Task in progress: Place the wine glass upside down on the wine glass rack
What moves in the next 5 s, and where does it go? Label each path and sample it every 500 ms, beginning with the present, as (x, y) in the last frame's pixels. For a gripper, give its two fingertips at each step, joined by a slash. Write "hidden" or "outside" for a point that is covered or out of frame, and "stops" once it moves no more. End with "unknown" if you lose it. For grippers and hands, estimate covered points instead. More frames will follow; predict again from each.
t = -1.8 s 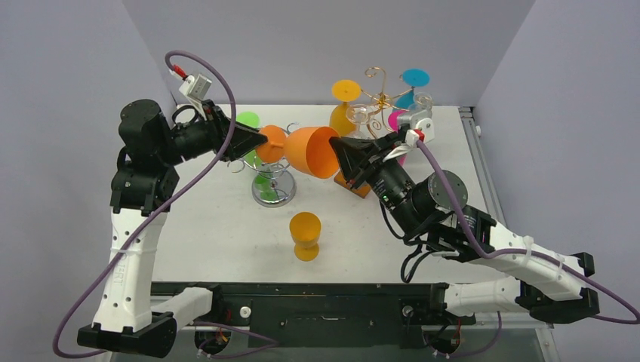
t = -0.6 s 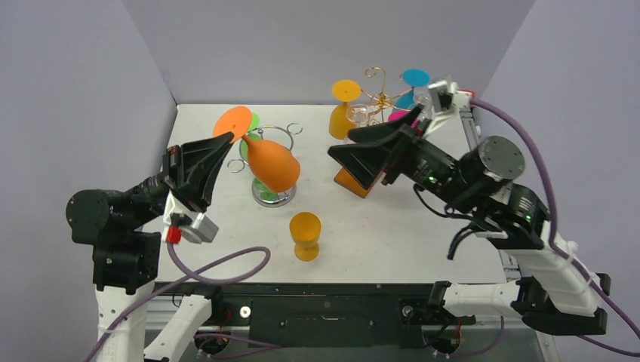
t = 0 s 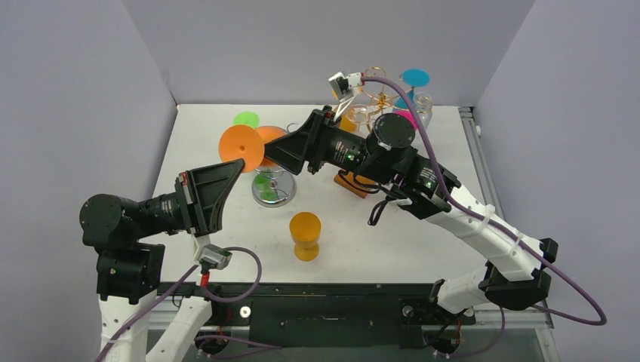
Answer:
orange wine glass: (255, 147) (255, 147) (254, 147) (259, 124) (274, 105) (292, 108) (295, 107) (295, 106) (302, 105) (307, 112) (309, 121)
robot's left gripper: (245, 160)/(246, 161) (244, 157)/(245, 157) (246, 155)/(246, 156) (244, 150)/(249, 156) (212, 112)/(242, 148) (203, 113)/(241, 142) (206, 117)/(243, 145) (208, 120)/(245, 148) (208, 120)/(244, 149) (208, 123)/(245, 152) (209, 126)/(245, 155)
robot's right gripper: (258, 149)/(269, 143) (287, 144)/(296, 138) (253, 142)/(262, 138) (254, 129)/(255, 128) (271, 95)/(273, 95) (286, 100)/(288, 101) (289, 96)/(291, 96) (290, 96)/(292, 96) (295, 95)/(297, 95) (299, 104)/(300, 104) (295, 109)/(297, 110)

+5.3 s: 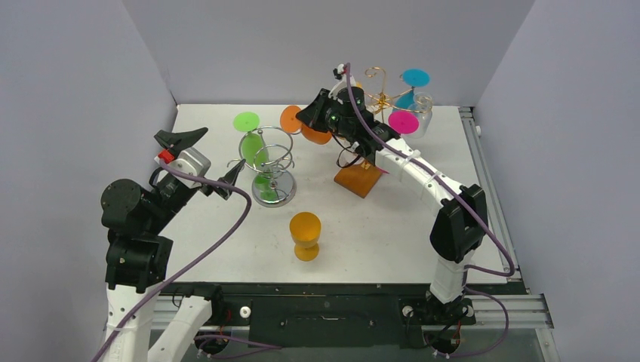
orange wine glass: (309, 126) (306, 135) (302, 146) (299, 152) (299, 149) stops
yellow wine glass: (305, 235) (305, 235) (305, 235) (305, 235) (305, 235) (305, 235) (305, 235) (309, 229) (315, 181) (298, 167) (286, 179)
robot's left gripper: (209, 128)/(245, 157) (208, 129)/(244, 159) (209, 130)/(245, 159) (209, 130)/(245, 160) (211, 132)/(246, 160) (215, 139)/(249, 165) (218, 142)/(250, 169) (222, 145)/(253, 173) (238, 155)/(263, 184) (246, 159)/(265, 180) (255, 165)/(256, 166)
robot's right gripper: (296, 116)/(298, 116) (294, 116)/(296, 117) (288, 124)/(292, 125) (284, 132)/(292, 134) (298, 148)/(310, 148) (308, 206)/(324, 202) (311, 221)/(327, 214) (321, 220)/(323, 219) (350, 161)/(352, 161) (323, 158)/(325, 157) (309, 172)/(320, 166)

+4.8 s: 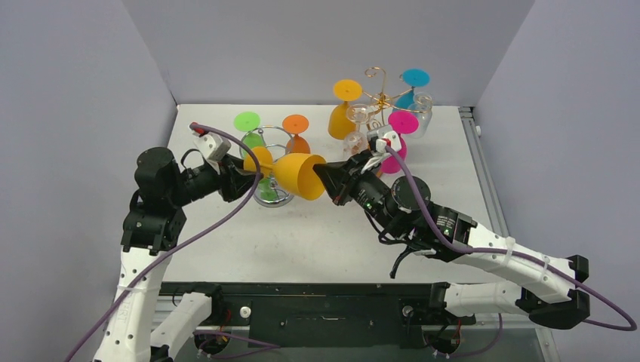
yellow wine glass: (290, 173) (280, 188) (267, 207) (261, 207) (262, 202) (271, 191) (295, 181) stops
robot's left gripper: (256, 166)/(262, 173) (244, 157)/(245, 158) (239, 175)/(240, 176) (246, 187)/(246, 188) (246, 185)/(246, 186) (235, 166)/(246, 190) (217, 140)/(245, 172) (215, 138)/(247, 161) stops
robot's right gripper: (314, 165)/(316, 164) (316, 199)/(342, 180) (317, 183)/(337, 168) (256, 188)/(267, 183) (255, 188)/(258, 187) (269, 182)/(270, 182) (294, 169)/(295, 170) (297, 159)/(298, 160) (294, 159)/(295, 160) stops

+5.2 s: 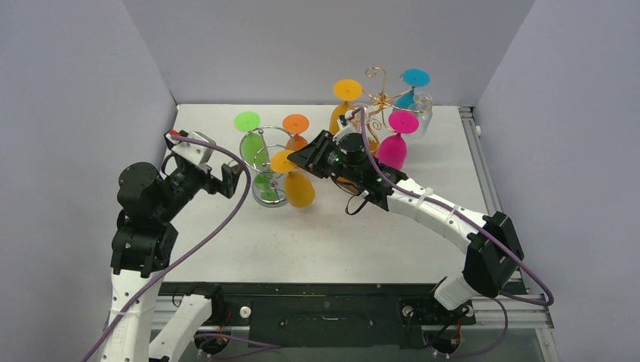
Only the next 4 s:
robot's left gripper: (211, 140)/(245, 161) (210, 141)/(244, 161) (204, 136)/(238, 151) (170, 134)/(204, 135) (177, 156)/(207, 153) (192, 174)/(218, 169) (215, 183)/(240, 182) (219, 190)/(245, 192) (216, 184)/(243, 185)
robot's right gripper: (290, 156)/(295, 160) (292, 147)/(314, 154) (292, 165)/(320, 162) (404, 141)/(425, 145) (469, 178)/(475, 184) (459, 178)/(477, 195) (456, 180)/(476, 196) (434, 186)/(459, 198) (441, 178)/(466, 191)

